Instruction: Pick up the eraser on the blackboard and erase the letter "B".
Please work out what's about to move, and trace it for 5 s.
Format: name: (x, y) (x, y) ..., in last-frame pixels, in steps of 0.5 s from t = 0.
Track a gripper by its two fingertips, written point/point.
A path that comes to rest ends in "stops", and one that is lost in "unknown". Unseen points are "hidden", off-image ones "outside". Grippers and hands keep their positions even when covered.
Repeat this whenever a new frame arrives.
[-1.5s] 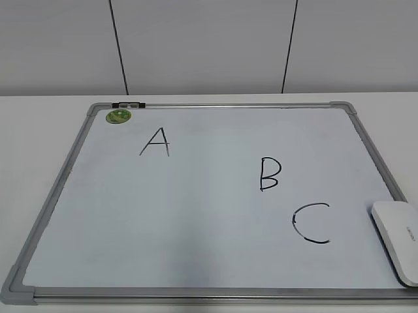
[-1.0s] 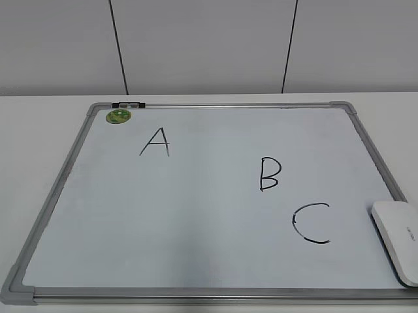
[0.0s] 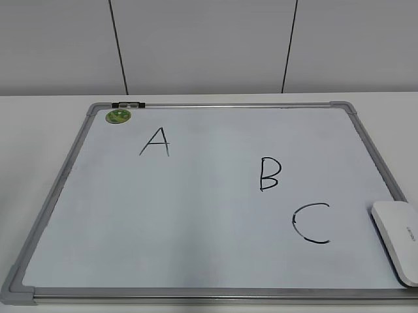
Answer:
robot's left gripper: outside outside/(33, 133) (44, 145)/(73, 147) (71, 146)/(94, 147) (71, 156)/(90, 156) (74, 164)/(90, 163) (80, 166)/(89, 166) (85, 166)/(86, 166) stops

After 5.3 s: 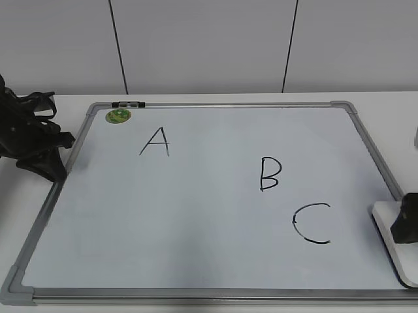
white eraser: (404, 243) (404, 243) (404, 239) (394, 222) (348, 158) (304, 145) (288, 154) (264, 167) (254, 170) (277, 161) (289, 157)
robot's right gripper: (400, 239)/outside (387, 246)/outside (389, 256)/outside (391, 242)/outside (325, 161)/(356, 152) (289, 155)/(311, 143) (284, 167)/(303, 154) (255, 181)/(272, 163) (236, 191)/(252, 171) (271, 174)/(290, 159) (284, 169)/(304, 156)

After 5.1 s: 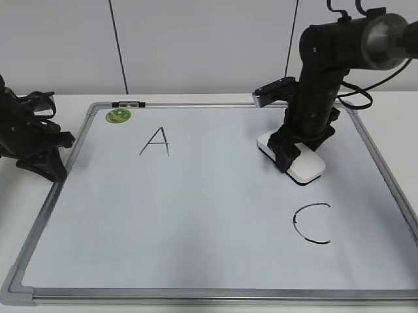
white eraser: (291, 157) (248, 172) (270, 138) (328, 133) (377, 159) (371, 169) stops
robot's left gripper: (85, 166)/(87, 166) (85, 166)/(87, 166) (85, 166)/(87, 166) (85, 166)/(87, 166) (85, 166)/(86, 166) (85, 166)/(86, 166) (85, 166)/(86, 166) (73, 165)/(92, 164) (37, 117)/(66, 116) outside outside
robot's right gripper: (282, 169)/(302, 156) (240, 185)/(257, 167) (238, 157)/(257, 139) (328, 135)/(355, 124) (365, 167)/(397, 164) (355, 175)/(385, 174) (350, 167)/(387, 166) (366, 117)/(404, 114) (402, 72)/outside outside outside

